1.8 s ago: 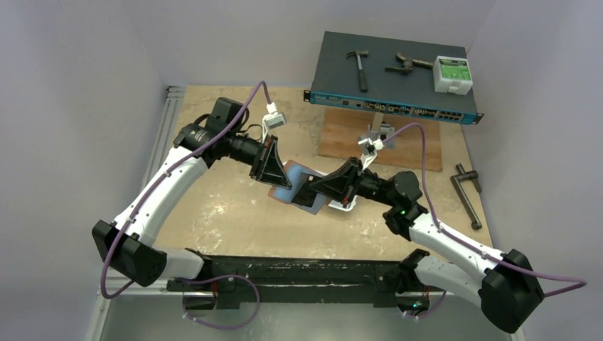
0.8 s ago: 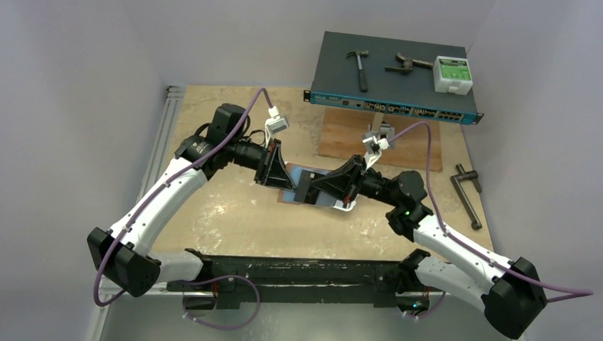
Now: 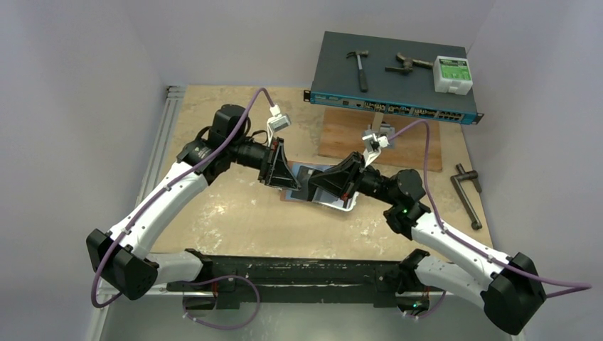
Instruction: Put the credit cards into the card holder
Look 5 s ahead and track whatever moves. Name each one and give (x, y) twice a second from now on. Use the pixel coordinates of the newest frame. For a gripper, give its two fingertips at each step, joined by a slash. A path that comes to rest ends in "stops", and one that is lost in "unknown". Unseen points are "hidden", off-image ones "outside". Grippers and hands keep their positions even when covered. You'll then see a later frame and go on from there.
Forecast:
brown card holder with blue sleeves: (309, 184) (309, 183) (306, 184) (303, 183) (301, 181) (299, 180) (296, 184) (296, 191) (298, 198) (295, 206) (298, 211)
black credit card: (306, 184) (304, 182) (303, 184) (302, 184) (299, 183) (297, 182) (293, 187) (290, 195) (288, 201) (283, 209) (283, 211)
robot's left gripper: (302, 185)/(302, 188) (302, 186)/(302, 187) (301, 188)/(301, 189) (300, 187)/(300, 188) (299, 184)/(299, 185) (296, 185)/(297, 186) (293, 191)/(295, 192) (294, 198)/(295, 199) (293, 205)/(293, 206) (287, 214)/(286, 215) (287, 215)/(286, 216)
robot's right gripper: (309, 177)/(310, 176) (306, 176)/(307, 171) (317, 176)/(326, 169) (319, 176)/(320, 176) (310, 179)/(311, 178) (301, 180)/(303, 180) (293, 187)/(295, 186) (300, 196)/(318, 187) (309, 203)/(329, 187) (308, 201)/(322, 184) (305, 208)/(306, 203)

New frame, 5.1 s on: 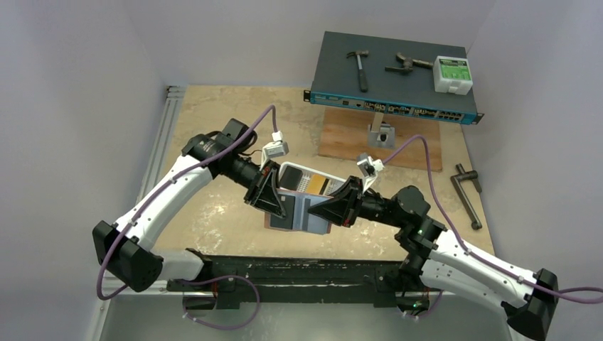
brown card holder with blue sleeves: (299, 212) (302, 219) (304, 232) (305, 239) (306, 238) (304, 239) (302, 239) (302, 239) (301, 239) stops
black credit card: (283, 212) (287, 218) (291, 232) (293, 238) (293, 238) (291, 239) (290, 239) (290, 239) (290, 239) (287, 237) hidden
robot's left gripper: (287, 214)/(287, 215) (286, 204)/(288, 214) (274, 196)/(281, 210) (272, 199)/(278, 215) (277, 205)/(281, 220) (274, 212)/(276, 229) stops
robot's right gripper: (309, 208)/(309, 205) (309, 211)/(309, 209) (307, 228)/(308, 227) (305, 229)/(321, 225) (315, 225)/(329, 222) (312, 236)/(326, 232) (311, 235)/(323, 232) (310, 237)/(322, 234) (308, 237)/(320, 235) (305, 240)/(315, 237) (298, 239)/(306, 235)

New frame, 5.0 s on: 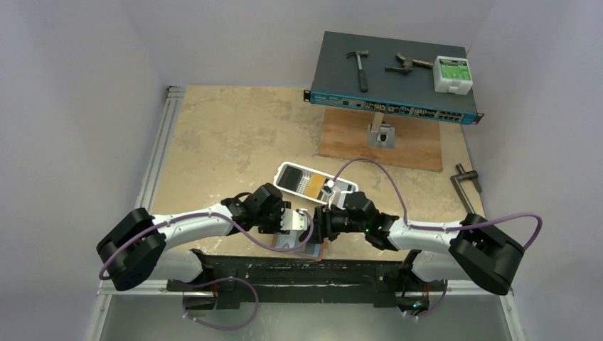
robot's left gripper: (278, 212)/(277, 225) (276, 215)/(276, 227) (273, 206)/(274, 216) (262, 207)/(262, 217) (271, 231)/(266, 240) (279, 228)/(274, 236) (281, 229)/(276, 237) (281, 229)/(277, 236) (281, 231)/(277, 237) stops
robot's right gripper: (299, 239)/(307, 235) (297, 241)/(304, 236) (289, 237)/(293, 230) (307, 239)/(314, 234) (309, 245)/(319, 242) (309, 242)/(319, 239) (310, 241)/(321, 239) (307, 237)/(317, 235) (302, 235)/(312, 232) (294, 235)/(301, 230) (300, 238)/(311, 234)

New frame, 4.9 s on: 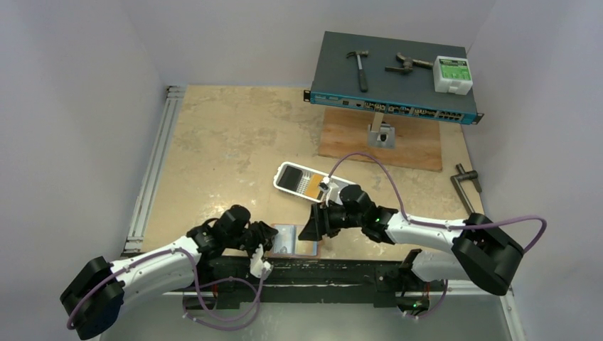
robot's right gripper: (299, 237)/(309, 233) (302, 242)/(314, 239) (303, 242)/(314, 239) (298, 242)/(309, 238) (295, 242)/(305, 239) (285, 233)/(293, 229) (279, 234)/(287, 231) (290, 231)/(298, 227) (303, 240)/(314, 236) stops

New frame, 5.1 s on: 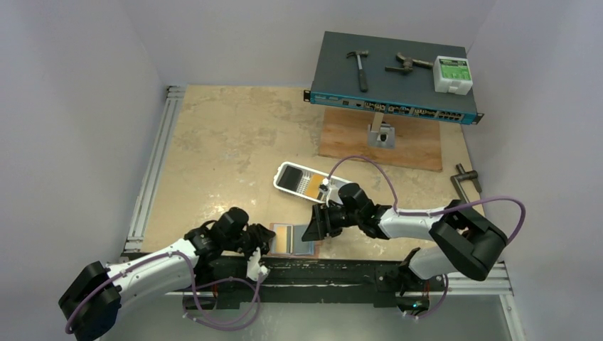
robot's left gripper: (275, 235)/(272, 238) (275, 235)/(273, 238) (275, 234)/(273, 238) (269, 226)/(266, 231) (246, 202)/(247, 217) (236, 195)/(242, 214) (235, 202)/(241, 219) (235, 180)/(239, 196) (236, 189)/(242, 204) (249, 197)/(254, 216) (260, 190)/(264, 210)
robot's right gripper: (302, 239)/(312, 236) (290, 235)/(299, 231) (284, 235)/(292, 231) (299, 240)/(307, 235) (309, 240)/(321, 234) (311, 230)/(324, 225) (310, 230)/(320, 227) (310, 228)/(320, 225) (310, 220)/(321, 218) (316, 203)/(330, 202) (318, 189)/(333, 188)

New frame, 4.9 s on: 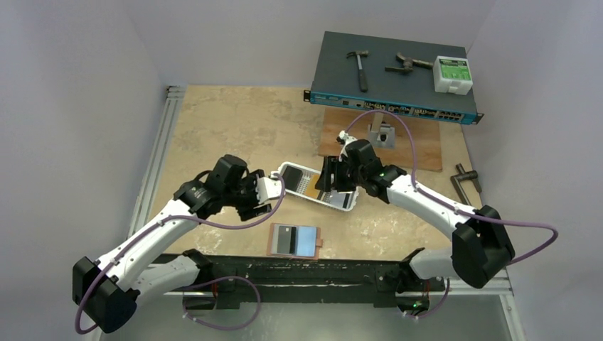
robot's right gripper: (316, 186)/(332, 185) (325, 201)/(341, 201) (312, 186)/(328, 187) (311, 186)/(330, 188) (312, 185)/(330, 187) (312, 187)/(326, 189) (316, 187)/(326, 188) (321, 183)/(327, 184) (317, 186)/(333, 188) (319, 185)/(327, 186) (324, 184)/(329, 185)

